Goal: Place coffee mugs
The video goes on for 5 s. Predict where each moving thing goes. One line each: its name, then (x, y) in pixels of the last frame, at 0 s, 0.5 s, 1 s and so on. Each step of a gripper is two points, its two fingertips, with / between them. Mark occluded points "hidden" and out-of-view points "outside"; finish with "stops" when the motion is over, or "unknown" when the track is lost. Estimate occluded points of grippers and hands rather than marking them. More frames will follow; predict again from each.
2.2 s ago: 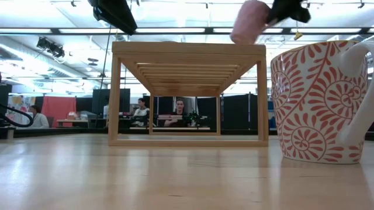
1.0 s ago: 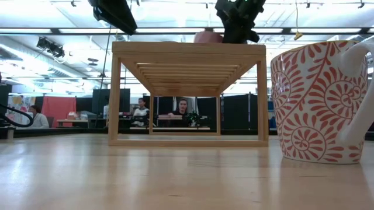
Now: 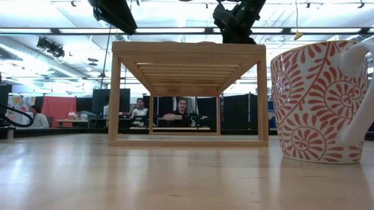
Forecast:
robot's right gripper: (223, 59)/(224, 60) (221, 57)/(223, 59) (220, 57)/(224, 60) (219, 56)/(224, 60) (220, 56)/(224, 60) (222, 48)/(227, 52) (233, 17)/(237, 24) (242, 28)/(247, 31) (235, 62)/(241, 63) (221, 63)/(226, 65) (217, 62)/(221, 65)

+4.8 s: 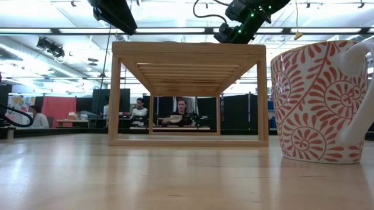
white mug with red floral pattern: (323, 101) (323, 101) (323, 101) (323, 101) (323, 101) (323, 101) (323, 101) (323, 101) (323, 101) (323, 101) (340, 100)
robot's left gripper: (133, 34)/(136, 29) (133, 34)/(136, 29) (133, 34)/(136, 29) (133, 34)/(136, 29) (133, 34)/(136, 29) (134, 33)/(138, 28) (141, 27)/(145, 20) (143, 17)/(147, 7) stops
robot's right gripper: (219, 64)/(224, 66) (216, 62)/(221, 64) (225, 35)/(229, 39) outside/(246, 9) outside outside (284, 29)/(272, 39) (283, 53)/(271, 57) (295, 67)/(282, 69) (305, 92)/(291, 92) (315, 100)/(299, 100)

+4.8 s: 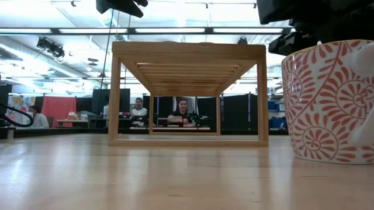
white mug with red floral pattern: (334, 101) (348, 99) (354, 71) (330, 38) (266, 24) (216, 15) (221, 21) (224, 26) stops
robot's left gripper: (143, 16)/(146, 6) (143, 16)/(146, 6) (143, 16)/(146, 6) (143, 15)/(147, 5) (143, 15)/(147, 5) (143, 15)/(147, 5) (143, 15)/(147, 5) (143, 15)/(147, 5) (149, 9)/outside outside (200, 16)/(208, 8)
robot's right gripper: (316, 100)/(300, 100) (312, 100)/(303, 100) (328, 97)/(326, 98) (324, 12)/(323, 14) outside (223, 19)/(224, 20) (227, 33)/(228, 33) (229, 38)/(230, 38) stops

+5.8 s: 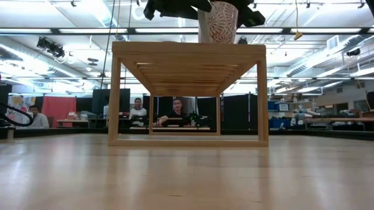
white mug with red floral pattern: (219, 26) (216, 26) (212, 27) (207, 27) (198, 20) (188, 13) (182, 6) (182, 6) (181, 14) (179, 14) (173, 19)
robot's left gripper: (200, 16)/(210, 9) (201, 18)/(208, 14) (202, 18)/(206, 16) (202, 16)/(206, 14) (199, 1)/(199, 0) outside outside outside outside outside outside
robot's right gripper: (226, 37)/(228, 38) (224, 36)/(226, 37) (223, 35)/(226, 38) (220, 29)/(224, 33) (229, 19)/(232, 23) (228, 13)/(228, 17) (227, 11)/(227, 16) (228, 11)/(228, 16) (229, 6)/(229, 12) stops

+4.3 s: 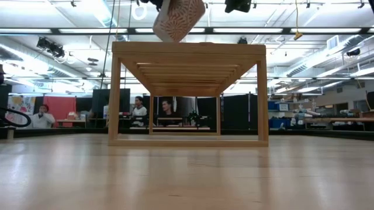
white mug with red floral pattern: (179, 19) (176, 15) (171, 22) (169, 24) (169, 26) (170, 28) (174, 31) stops
robot's left gripper: outside outside outside (166, 5)/(165, 5) (166, 11)/(165, 10) (167, 17)/(164, 14) (170, 27)/(164, 19) (170, 31)/(166, 24) (161, 33)/(156, 26) (146, 30)/(142, 22) (137, 13)/(133, 2)
robot's right gripper: (228, 6)/(228, 12) (228, 6)/(228, 12) (223, 4)/(223, 10) (220, 3)/(220, 9) (220, 3)/(220, 9) (220, 3)/(220, 9) (220, 3)/(220, 9) (220, 3)/(220, 9) (222, 4)/(222, 10) (232, 8)/(232, 13) (239, 2)/(238, 8)

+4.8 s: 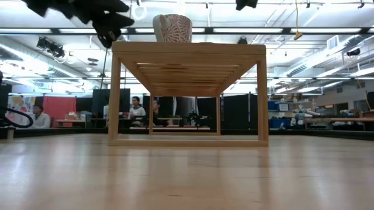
robot's left gripper: (134, 23)/(129, 12) outside (172, 30)/(175, 22) (169, 40)/(174, 35) (163, 43)/(169, 39) (159, 44)/(166, 40) (160, 37)/(166, 32) (155, 24)/(159, 17) stops
robot's right gripper: (240, 5)/(239, 10) (231, 5)/(230, 10) (229, 16)/(228, 20) (203, 43)/(203, 46) (193, 52)/(194, 55) (188, 49)/(190, 51) (199, 37)/(199, 41) outside/(271, 7) outside outside outside

